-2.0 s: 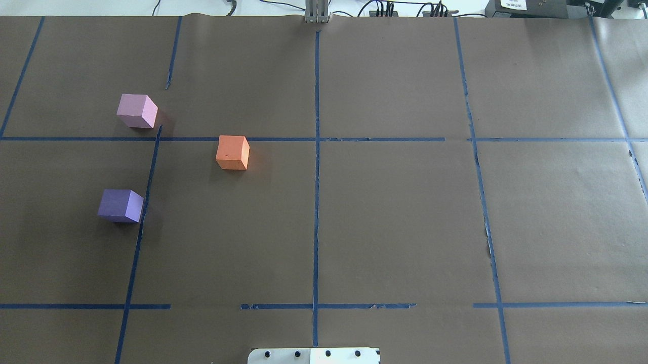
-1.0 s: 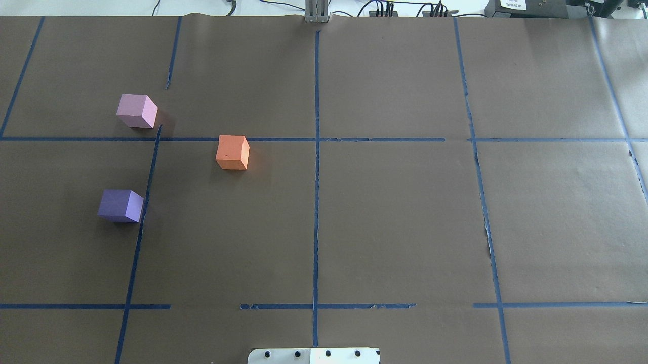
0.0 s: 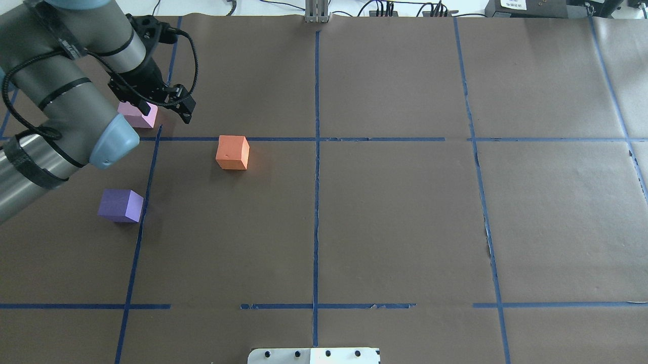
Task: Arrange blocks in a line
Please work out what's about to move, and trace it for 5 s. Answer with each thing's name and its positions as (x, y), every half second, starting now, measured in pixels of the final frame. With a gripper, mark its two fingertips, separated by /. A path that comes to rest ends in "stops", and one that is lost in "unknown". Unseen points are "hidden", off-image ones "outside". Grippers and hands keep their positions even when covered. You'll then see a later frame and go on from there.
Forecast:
orange cube: (233, 153) (233, 153) (233, 153) (233, 153) (233, 153) (233, 153) (232, 150) (229, 140) (191, 137) (135, 140) (122, 145)
black robot gripper: (146, 112)/(187, 120) (181, 131)/(224, 136) (199, 148)/(242, 149) (205, 151)/(246, 152) (208, 153)/(248, 154) (211, 154)/(251, 155) (214, 152)/(250, 153) (214, 140)/(243, 142) (175, 136)/(205, 141) (121, 137)/(148, 144) (108, 142)/(134, 149)

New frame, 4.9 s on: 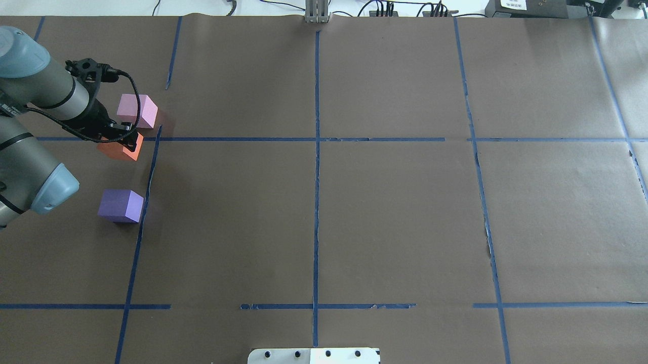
black robot gripper: (107, 142)/(134, 149) (109, 145)/(134, 152) (109, 148)/(136, 154) (110, 149)/(136, 155) (111, 150)/(137, 156) (108, 151)/(141, 156) (104, 145)/(142, 147) (85, 132)/(126, 133) outside outside outside

